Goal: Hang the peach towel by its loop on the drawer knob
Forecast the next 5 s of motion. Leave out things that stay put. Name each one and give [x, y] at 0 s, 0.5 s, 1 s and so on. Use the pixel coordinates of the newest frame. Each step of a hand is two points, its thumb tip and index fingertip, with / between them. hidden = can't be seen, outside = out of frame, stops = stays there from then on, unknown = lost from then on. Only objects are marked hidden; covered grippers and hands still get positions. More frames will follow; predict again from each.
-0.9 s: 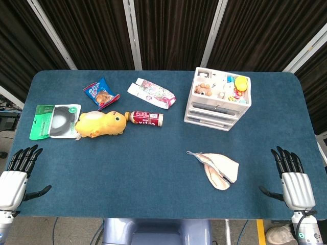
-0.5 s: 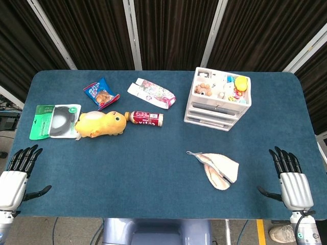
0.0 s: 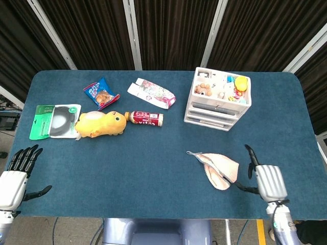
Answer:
peach towel: [220, 168] [220, 168] [220, 168] [217, 168] [208, 163] [214, 152] [224, 142] [230, 140] stops
right hand: [236, 183]/[245, 145] [212, 181]/[218, 155] [211, 175]/[217, 154] [212, 174]/[216, 168] [209, 162]/[214, 158] [217, 147]/[223, 145] [228, 136]/[235, 136] [234, 134]/[241, 135] stops

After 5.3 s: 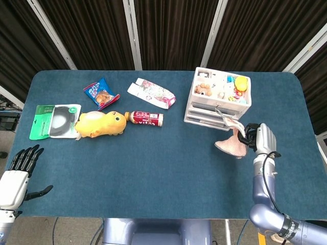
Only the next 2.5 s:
peach towel: [232, 139] [230, 139] [226, 144] [223, 146] [221, 143] [221, 143]
right hand: [238, 133]/[244, 134] [235, 132]/[241, 133] [230, 140]/[236, 134] [234, 156]/[242, 136] [245, 174]/[256, 137] [273, 186]/[288, 150]

